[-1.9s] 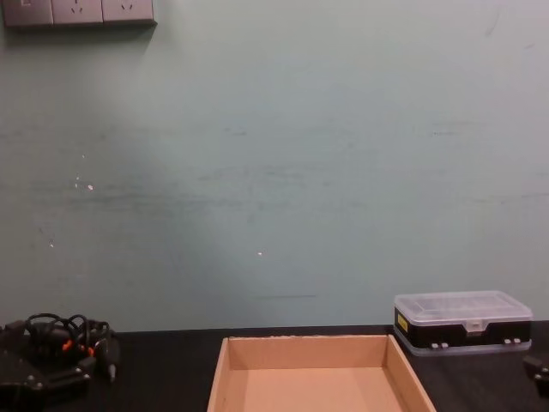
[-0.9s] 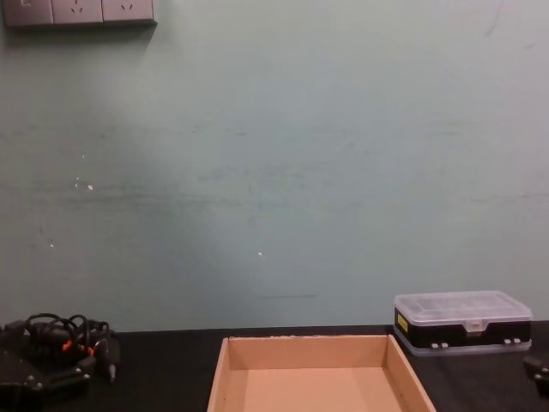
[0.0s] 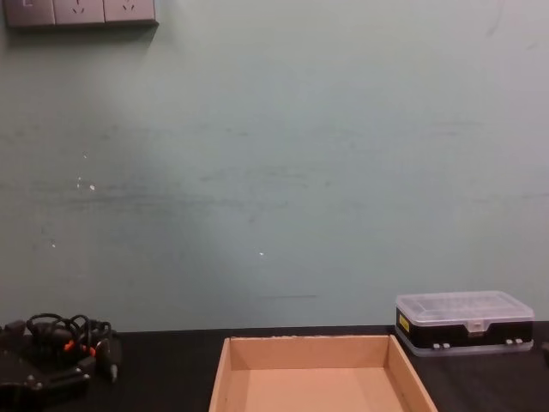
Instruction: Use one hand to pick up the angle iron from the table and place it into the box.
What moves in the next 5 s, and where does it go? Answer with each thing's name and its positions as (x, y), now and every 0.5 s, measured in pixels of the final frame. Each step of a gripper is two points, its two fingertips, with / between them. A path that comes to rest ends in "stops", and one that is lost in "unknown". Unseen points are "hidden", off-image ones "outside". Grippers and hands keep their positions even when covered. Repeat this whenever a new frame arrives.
silver angle bracket: hidden hidden hidden hidden hidden hidden hidden hidden hidden (479, 402) (394, 362)
robot's right gripper: outside outside outside outside outside outside outside outside outside outside (389, 367)/(393, 339)

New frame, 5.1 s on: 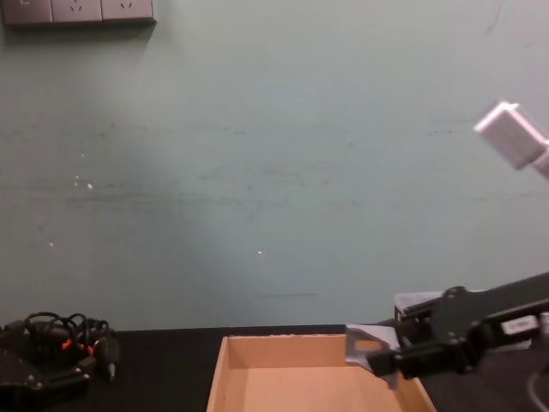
silver angle bracket: (373, 352) (347, 354) (343, 369) (346, 379) (349, 390) (351, 393) stops
robot's right gripper: (372, 363)/(379, 337) (343, 362)/(356, 342) (338, 379)/(352, 358) (335, 381)/(354, 355) (332, 387)/(359, 349) (333, 386)/(360, 348) (355, 352)/(382, 312) (433, 402)/(454, 355) outside outside outside

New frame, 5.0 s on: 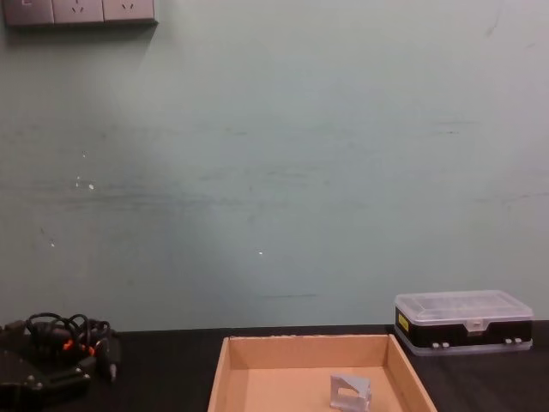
silver angle bracket: hidden hidden hidden hidden hidden hidden hidden (376, 392) (346, 370) (315, 369) (309, 381)
robot's right gripper: outside outside outside outside outside outside outside outside (361, 360)/(364, 355) (327, 364)/(329, 360) (322, 379)/(325, 375)

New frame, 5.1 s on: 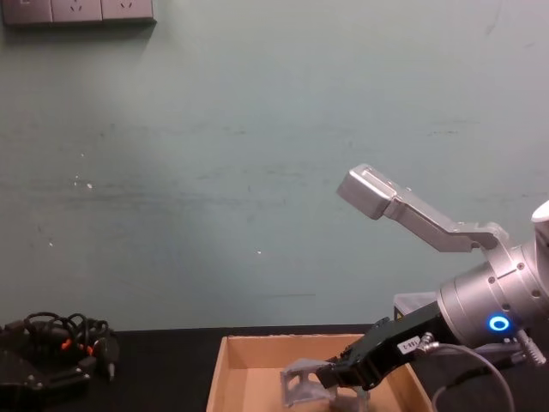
silver angle bracket: (308, 383) (302, 396) (300, 391) stops
robot's right gripper: (322, 379)/(325, 374) (315, 385)/(326, 369) (308, 395)/(332, 360) (309, 388)/(337, 345) (337, 380)/(361, 334) outside/(403, 397) outside outside outside outside outside

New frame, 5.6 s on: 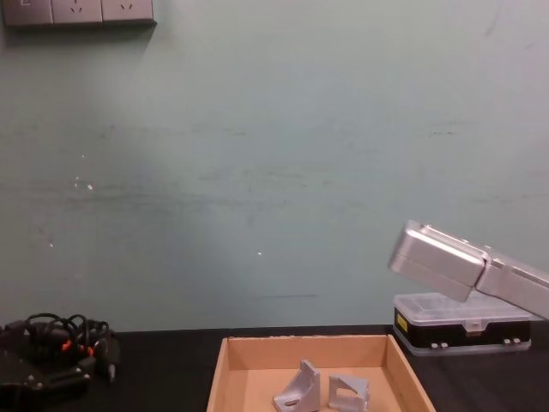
silver angle bracket: hidden hidden (356, 397) (325, 394) (313, 399) (309, 405) (305, 410) stops
robot's right gripper: outside outside (354, 384)/(355, 379) (315, 383)/(317, 378) (308, 393)/(310, 388) (309, 399)/(311, 395) (302, 406)/(311, 390) outside/(316, 379) (304, 371)/(336, 321) (365, 321)/(414, 277) (367, 320)/(417, 276)

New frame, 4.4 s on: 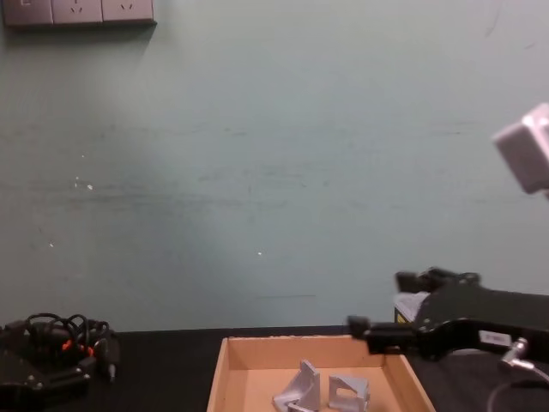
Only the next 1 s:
robot's right gripper: (352, 329)/(397, 284) (368, 319)/(417, 276) (366, 320)/(415, 276)

